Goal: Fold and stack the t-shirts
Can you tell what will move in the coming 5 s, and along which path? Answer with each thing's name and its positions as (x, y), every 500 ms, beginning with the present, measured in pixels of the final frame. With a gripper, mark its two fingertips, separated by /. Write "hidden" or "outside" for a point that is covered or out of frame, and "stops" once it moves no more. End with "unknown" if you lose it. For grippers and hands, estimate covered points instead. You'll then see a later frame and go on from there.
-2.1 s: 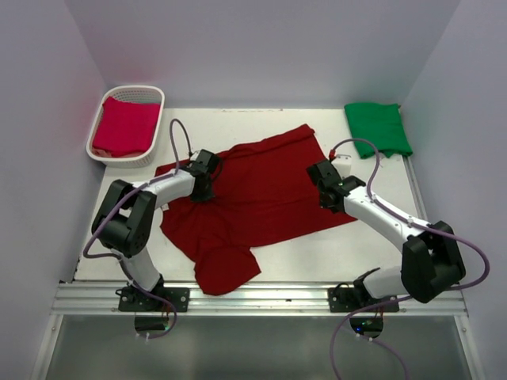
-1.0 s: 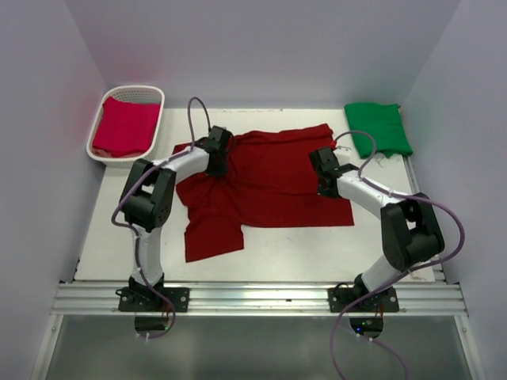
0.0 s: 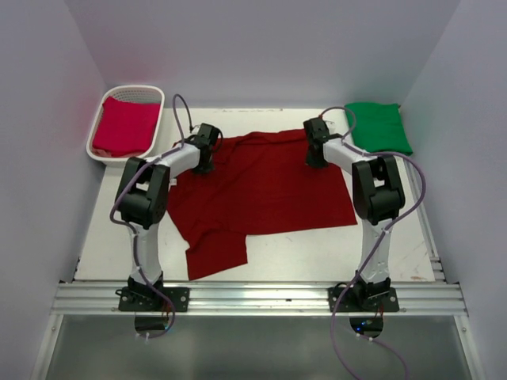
dark red t-shirt: (255, 191) (255, 184) (254, 177) stops
robot's left gripper: (201, 172)/(201, 172) (203, 154)/(203, 154) (194, 149)/(199, 148) (202, 231)/(210, 230) (200, 248)/(210, 248) (194, 257)/(205, 256) (204, 257)/(204, 257) (201, 247)/(201, 247) (200, 249)/(200, 249) stops
robot's right gripper: (316, 165)/(316, 165) (321, 154)/(321, 154) (324, 154)/(332, 156) (324, 189)/(340, 192) (325, 197)/(341, 200) (325, 197)/(341, 200) (334, 202)/(342, 204) (338, 210)/(357, 221) (348, 199)/(364, 211) (354, 209)/(365, 217) (352, 207)/(360, 214)

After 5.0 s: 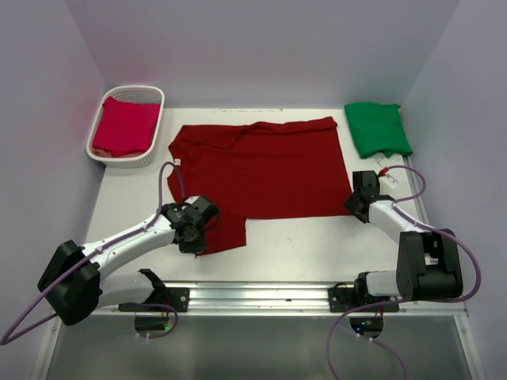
dark red t-shirt: (254, 177) (254, 177) (255, 179) (257, 176) (261, 171) (260, 167) (260, 164) stops
robot's left gripper: (198, 251)/(198, 251) (198, 252)/(198, 252) (197, 249)/(197, 249) (190, 223)/(190, 223) (184, 197)/(184, 197) (190, 176)/(190, 176) (185, 164)/(185, 164) (188, 153)/(188, 153) (186, 153)/(186, 153) (184, 152)/(208, 143) (202, 163)/(202, 163)
robot's right gripper: (352, 206)/(360, 214) (352, 207)/(355, 210) (354, 214)/(354, 214) (356, 208)/(356, 208) (352, 196)/(352, 196) (350, 177)/(350, 177) (351, 174)/(351, 174) (351, 171)/(351, 171) (350, 172)/(350, 172) (341, 162)/(359, 176) (339, 167)/(339, 167)

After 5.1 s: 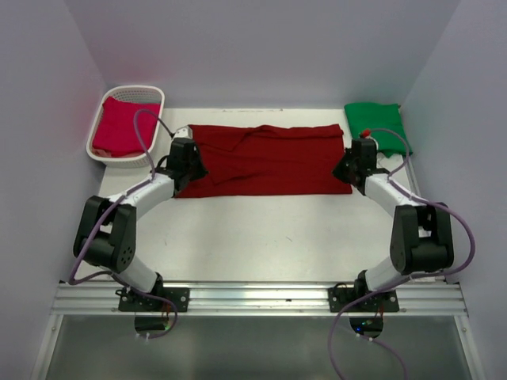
dark red t-shirt: (260, 161) (260, 162) (261, 169) (260, 182) (258, 195) (256, 205) stops
robot's left gripper: (205, 169)/(205, 169) (211, 177)/(211, 177) (210, 187)/(210, 187) (210, 207)/(210, 207) (208, 226)/(208, 226) (197, 204)/(202, 202) (209, 199)/(210, 198) (204, 214)/(212, 211) (202, 231)/(209, 228) (204, 231)/(211, 229) (207, 229)/(209, 228)
robot's right gripper: (332, 172)/(332, 172) (321, 187)/(321, 187) (328, 198)/(328, 198) (330, 206)/(330, 206) (325, 223)/(325, 223) (325, 197)/(335, 200) (304, 187)/(304, 187) (298, 189)/(298, 189) (298, 193)/(298, 193) stops

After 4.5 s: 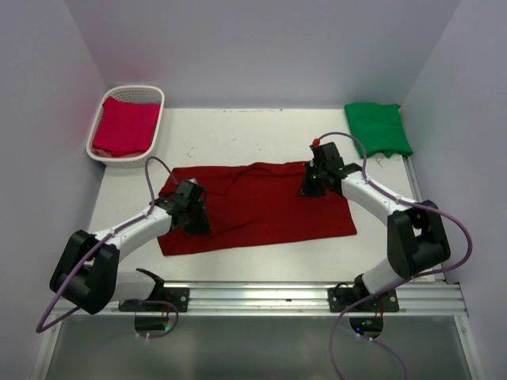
robot's left gripper: (205, 231)/(211, 228) (206, 230)/(209, 228) (205, 232)/(210, 230) (209, 230)/(209, 230) (210, 219)/(210, 219) (216, 210)/(216, 210) (221, 205)/(221, 205) (228, 196)/(228, 196) (223, 191)/(240, 188) (227, 178)/(240, 177) (225, 178)/(230, 178)

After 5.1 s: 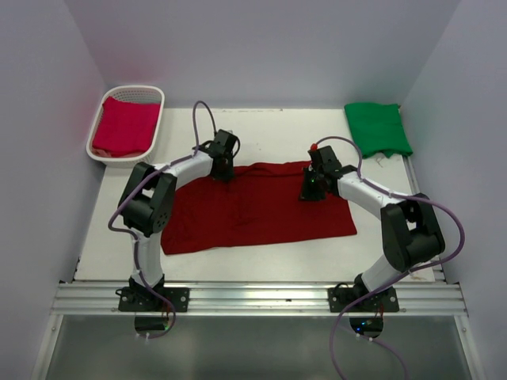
robot's left gripper: (226, 178)/(228, 178) (219, 179)/(226, 179) (219, 183)/(226, 183) (224, 183)/(224, 183) (222, 182)/(222, 182) (222, 177)/(224, 177) (222, 179)/(225, 179) (224, 183)/(224, 183) (223, 176)/(223, 176) (222, 176)/(222, 176) (224, 151)/(224, 151)

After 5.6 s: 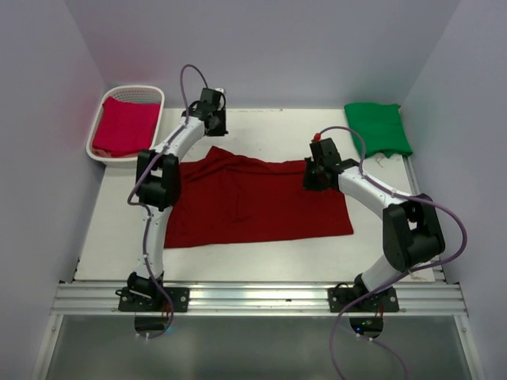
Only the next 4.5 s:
robot's left gripper: (224, 133)/(224, 133) (218, 153)/(218, 152) (201, 159)/(210, 156) (200, 164)/(204, 163) (204, 149)/(204, 149) (210, 132)/(221, 130) (201, 142)/(216, 138) (210, 166)/(210, 166) stops
robot's right gripper: (304, 187)/(304, 187) (306, 170)/(306, 170) (305, 172)/(305, 172) (305, 178)/(305, 178) (305, 178)/(305, 178) (305, 178)/(305, 178) (307, 172)/(307, 172) (321, 151)/(321, 151) (321, 162)/(321, 162) (321, 144)/(321, 144)

